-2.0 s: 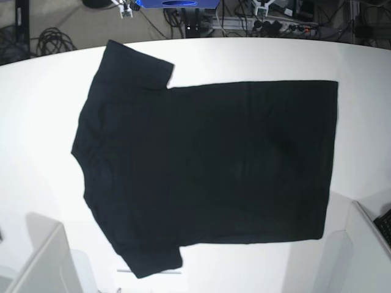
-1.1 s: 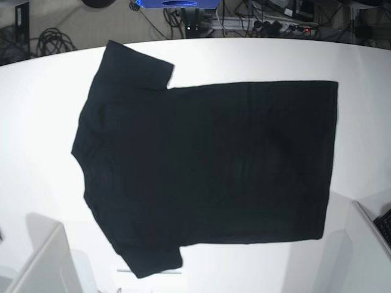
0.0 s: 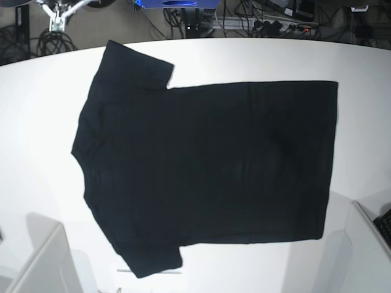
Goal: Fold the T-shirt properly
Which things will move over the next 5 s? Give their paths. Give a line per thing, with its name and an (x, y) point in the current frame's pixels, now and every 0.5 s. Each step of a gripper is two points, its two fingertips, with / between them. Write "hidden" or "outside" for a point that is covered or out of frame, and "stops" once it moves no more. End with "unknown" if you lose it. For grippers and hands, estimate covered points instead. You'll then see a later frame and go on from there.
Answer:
robot's left gripper: (352, 24)/(352, 24) (356, 68)/(356, 68) (346, 94)/(346, 94) (371, 102)/(351, 109) (366, 89)/(346, 96) (365, 89)/(347, 98) (363, 89)/(346, 98) (350, 88)/(337, 99) (327, 97)/(313, 106) (321, 100)/(320, 101) (320, 95)/(320, 95)
robot's right gripper: (64, 27)/(64, 27) (67, 79)/(67, 78) (77, 103)/(72, 98) (78, 98)/(72, 88) (85, 84)/(77, 75) (107, 79)/(98, 72) (106, 80)/(101, 76) (107, 78)/(107, 78) stops

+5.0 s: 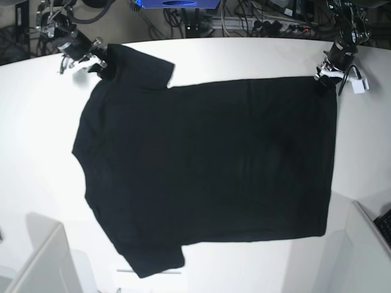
black T-shirt: (203, 159) (205, 151) (202, 139) (203, 143) (204, 147) (205, 156) (206, 162) (209, 167) (208, 169) (209, 170) (211, 172)
robot's left gripper: (320, 95)/(320, 95) (319, 84)/(319, 84) (319, 73)/(318, 73) (318, 75)/(318, 75) (319, 91)/(319, 91) (323, 102)/(323, 102) (325, 112)/(325, 112) (329, 117)/(328, 117) (330, 126)/(330, 127) (328, 132)/(328, 132) (332, 142)/(332, 142)
robot's right gripper: (107, 78)/(107, 78) (106, 66)/(106, 65) (93, 60)/(93, 59) (93, 75)/(92, 75) (90, 98)/(90, 98) (86, 122)/(85, 122) (89, 136)/(89, 136) (103, 152)/(103, 152) (103, 164)/(102, 164) (114, 160)/(113, 160) (114, 162)/(114, 162)

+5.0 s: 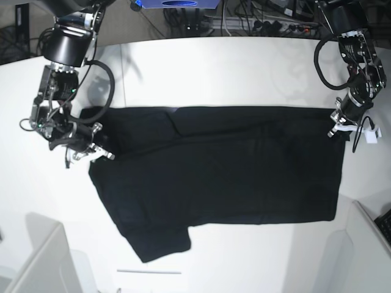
black T-shirt: (211, 172) (210, 171) (210, 171) (210, 171) (210, 171) (210, 171) (210, 171) (210, 171) (209, 170) (207, 157) (204, 143)
robot's left gripper: (332, 142)/(332, 142) (337, 149)/(330, 157) (355, 161)/(347, 172) (376, 98)/(370, 111) (360, 97)/(355, 110) (353, 112)/(348, 124) (344, 120)/(338, 132) (343, 121)/(338, 130) (334, 122)/(333, 123) (335, 107)/(335, 108) (335, 90)/(335, 91)
robot's right gripper: (114, 162)/(114, 162) (118, 165)/(109, 159) (82, 165)/(74, 158) (72, 120)/(65, 107) (83, 109)/(77, 96) (87, 122)/(81, 109) (86, 125)/(81, 112) (87, 126)/(83, 115) (86, 117)/(85, 116) (78, 102)/(77, 101) (74, 88)/(73, 87)

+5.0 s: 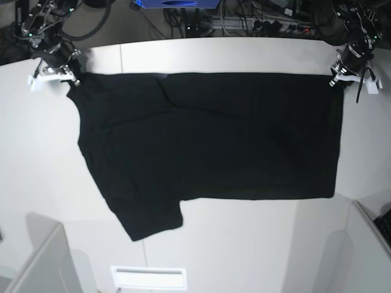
black T-shirt: (204, 143) (201, 134) (198, 123) (197, 118) stops
robot's left gripper: (335, 90)/(335, 91) (333, 75)/(332, 76) (332, 68)/(332, 69) (332, 66)/(332, 66) (364, 69)/(347, 82) outside/(390, 135) outside/(369, 177) (364, 182)/(339, 189) (364, 179)/(339, 186) (362, 174)/(338, 181) (355, 166)/(328, 176)
robot's right gripper: (74, 88)/(73, 87) (73, 75)/(72, 74) (59, 69)/(58, 68) (63, 68)/(62, 67) (51, 79)/(45, 68) (43, 135)/(35, 126) (71, 181)/(61, 172) (96, 209)/(84, 203) (114, 204)/(101, 198) (113, 199)/(107, 197) (110, 196)/(110, 196)

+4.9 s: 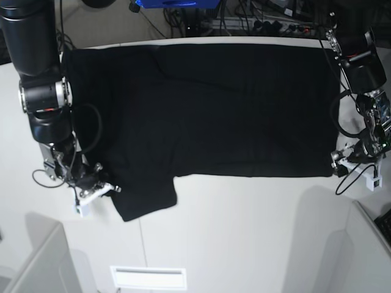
black T-shirt: (197, 118) (197, 118) (197, 118) (197, 118) (197, 118) (197, 117) (197, 115) (197, 112) (197, 105) (197, 97) (197, 94)
robot's left gripper: (357, 165)/(334, 174) (348, 166)/(321, 176) (334, 173)/(308, 183) (324, 173)/(313, 177) (318, 172)/(317, 172) (318, 178)/(317, 179) (323, 167)/(322, 167) (326, 163)/(325, 163) (331, 152)/(330, 153) (332, 146)/(331, 146) (331, 137)/(330, 137)
robot's right gripper: (110, 196)/(110, 196) (110, 196)/(110, 196) (110, 195)/(110, 195) (110, 195)/(110, 195) (115, 194)/(114, 194) (103, 195)/(103, 195) (98, 190)/(98, 190) (95, 181)/(95, 181) (85, 168)/(85, 168) (82, 157)/(82, 157) (78, 146)/(78, 145)

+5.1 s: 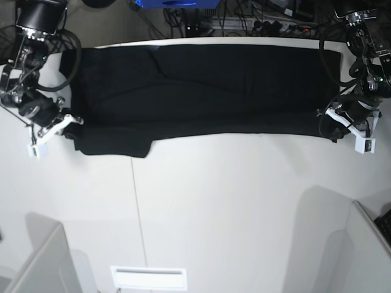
black T-shirt: (197, 93) (199, 88) (200, 84) (200, 82) (200, 81) (203, 82) (203, 82) (200, 84) (200, 84) (202, 118) (203, 123)
robot's left gripper: (331, 137)/(330, 137) (332, 127)/(330, 127) (340, 117)/(339, 117) (339, 108)/(339, 108) (338, 101)/(337, 101) (349, 98)/(324, 96) (327, 94)/(327, 94) (329, 94)/(329, 94) (328, 84)/(328, 84) (328, 112)/(328, 112) (352, 142)/(352, 142)
robot's right gripper: (76, 142)/(76, 142) (73, 126)/(73, 126) (80, 109)/(79, 109) (79, 91)/(79, 91) (81, 89)/(81, 89) (79, 109)/(66, 107) (84, 126)/(83, 126) (80, 122)/(80, 122) (96, 103)/(95, 103) (96, 134)/(96, 134) (96, 152)/(96, 152)

